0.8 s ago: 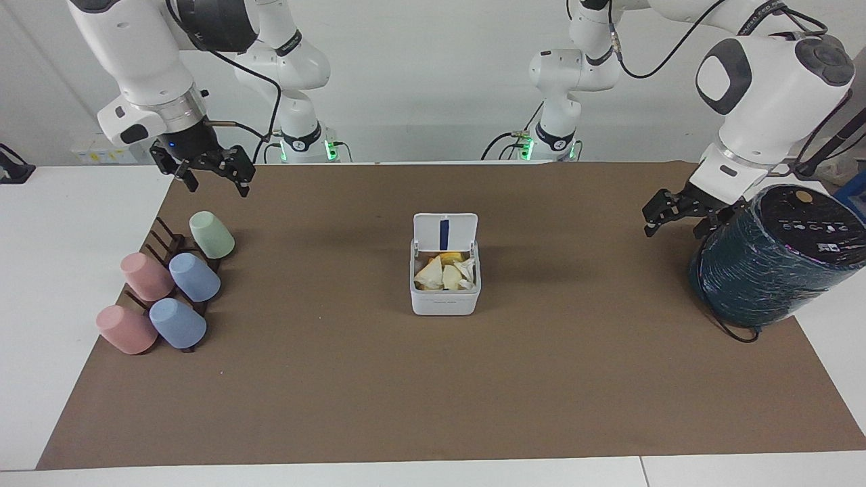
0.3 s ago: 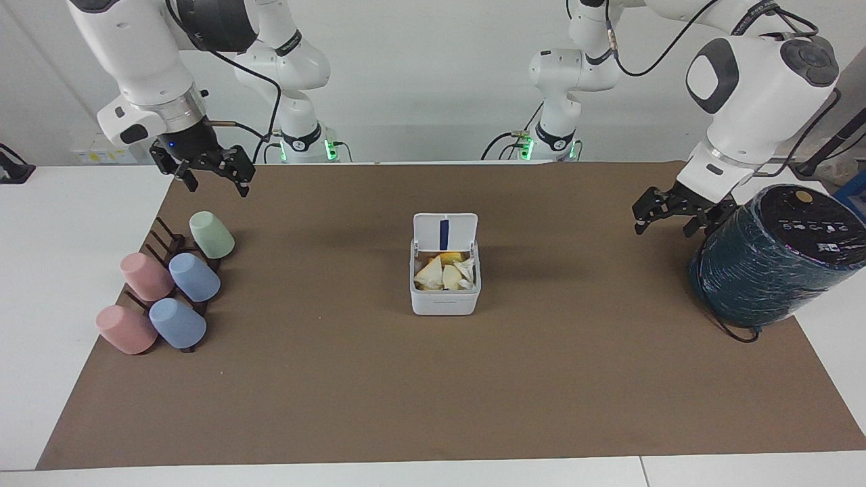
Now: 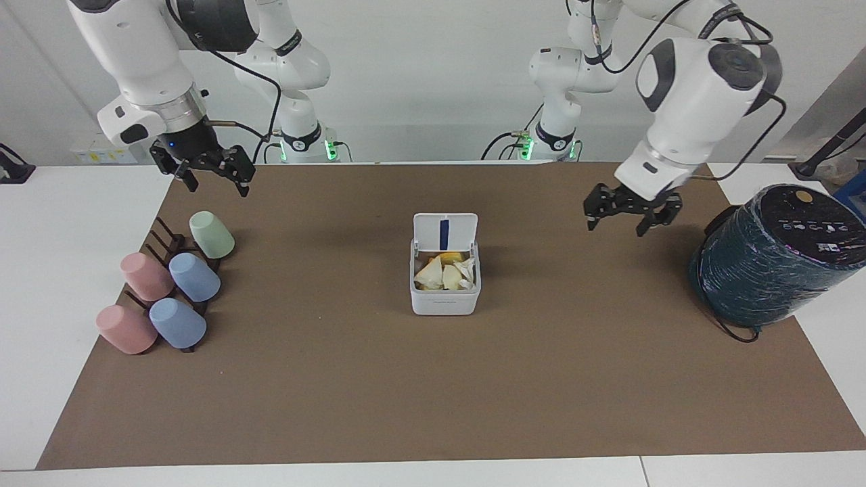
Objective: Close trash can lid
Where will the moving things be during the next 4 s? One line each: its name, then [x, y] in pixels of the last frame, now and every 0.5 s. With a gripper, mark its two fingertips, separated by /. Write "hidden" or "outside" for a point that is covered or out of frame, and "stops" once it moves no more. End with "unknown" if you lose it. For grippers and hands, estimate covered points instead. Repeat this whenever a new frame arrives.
white trash can lid: [445, 233] [445, 233] [445, 233] [445, 250] [445, 262] stops
right gripper: [590, 229]/[639, 235] [464, 200]/[488, 202] [439, 214]/[451, 214] [452, 253]/[463, 255] [451, 274]/[462, 275] [451, 277]/[460, 279] [475, 277]/[490, 277] [520, 273]/[544, 270] [585, 260]/[618, 258]

